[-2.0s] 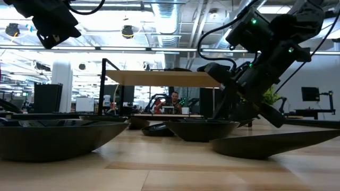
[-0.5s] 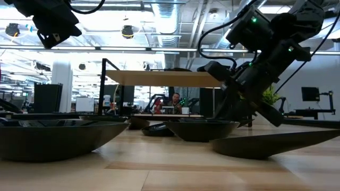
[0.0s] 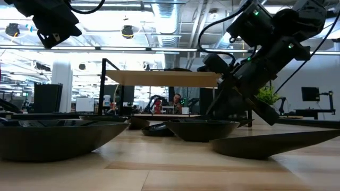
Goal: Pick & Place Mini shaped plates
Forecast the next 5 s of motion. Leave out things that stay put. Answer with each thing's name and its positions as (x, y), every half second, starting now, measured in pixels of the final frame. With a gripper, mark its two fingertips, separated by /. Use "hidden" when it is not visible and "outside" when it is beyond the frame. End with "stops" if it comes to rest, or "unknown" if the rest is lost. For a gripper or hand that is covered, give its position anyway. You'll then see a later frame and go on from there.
small black plate: (188, 125) (188, 125) (188, 125) (188, 125) (188, 125) (188, 125) (187, 125) (183, 112) hidden hidden (182, 10)
robot's left gripper: (80, 34)/(77, 24) (80, 34)/(77, 24) (80, 33)/(77, 23) (80, 33)/(77, 23) (81, 31)/(78, 21) (81, 31)/(78, 21) (81, 31)/(78, 21) (81, 31)/(78, 21) (81, 31)/(78, 21) (81, 30)/(79, 20) (83, 28)/(80, 17)
robot's right gripper: (205, 115)/(210, 119) (204, 94)/(208, 98) (210, 100)/(220, 109) (208, 105)/(221, 116) (198, 116)/(211, 127) (200, 117)/(207, 124) (202, 119)/(205, 122) (199, 116)/(199, 116) (181, 73)/(181, 73) outside (194, 17)/(194, 17)

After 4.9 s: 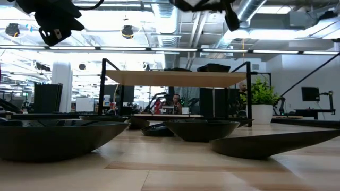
small black plate: (184, 4) (176, 31) (175, 51) (177, 59) (179, 63) (180, 68) (179, 70) stops
robot's left gripper: (82, 28)/(80, 17) (83, 28)/(80, 17) (81, 27)/(78, 16) (81, 27)/(78, 16) (81, 27)/(78, 16) (81, 27)/(78, 16) (81, 27)/(78, 16) (74, 30)/(69, 19) (64, 82)/(60, 76) (69, 97)/(62, 95) (87, 87)/(82, 84)
robot's right gripper: (191, 9)/(191, 9) (185, 33)/(185, 33) (183, 48)/(183, 48) (188, 61)/(188, 61) (190, 61)/(190, 61) (189, 61)/(192, 62) (187, 56)/(190, 59) (190, 5)/(193, 7) outside outside outside

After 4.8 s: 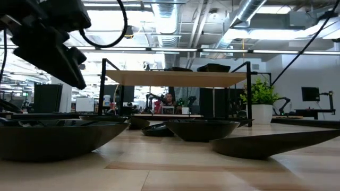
robot's left gripper: (83, 88)/(77, 85) (93, 85)/(92, 82) (103, 57)/(102, 47) (84, 20)/(79, 3) (83, 2)/outside outside outside outside outside outside outside
robot's right gripper: outside outside outside outside (221, 48)/(223, 55) (196, 43)/(198, 48) (193, 44)/(195, 50) (193, 45)/(196, 50) (199, 32)/(200, 38) (253, 15)/(249, 24) (258, 60)/(251, 65)

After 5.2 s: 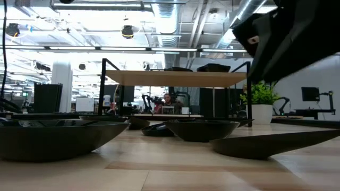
small black plate: (202, 131) (202, 131) (202, 131) (203, 131) (205, 131) (204, 130) (201, 127) (190, 100) (167, 47) hidden hidden
robot's right gripper: (260, 80)/(249, 80) (238, 112)/(226, 106) (240, 122)/(229, 115) (241, 138)/(230, 131) (235, 133)/(225, 126) (232, 131)/(227, 127) (232, 130)/(231, 129) (228, 107)/(227, 106) (195, 42)/(194, 41) outside outside

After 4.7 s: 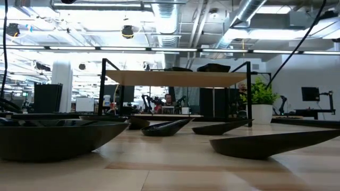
small black plate: hidden hidden hidden (180, 58) (179, 57) (179, 63) (180, 67) stops
robot's right gripper: outside (180, 15)/(179, 15) (187, 39)/(187, 39) (190, 53)/(190, 53) (188, 52)/(188, 52) (189, 53)/(188, 53) (189, 53)/(187, 53) (186, 40)/(185, 40) outside outside (211, 16)/(211, 17)

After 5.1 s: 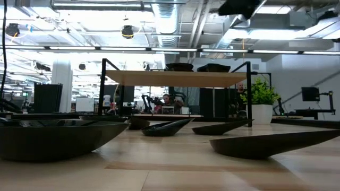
robot's right gripper: (217, 9)/(217, 11) outside (191, 27)/(191, 27) (171, 48)/(172, 47) (172, 51)/(172, 51) (178, 58)/(178, 57) (182, 62)/(182, 61) (185, 66)/(186, 64) (189, 63)/(189, 61) (191, 61)/(192, 59) (186, 36)/(186, 35)

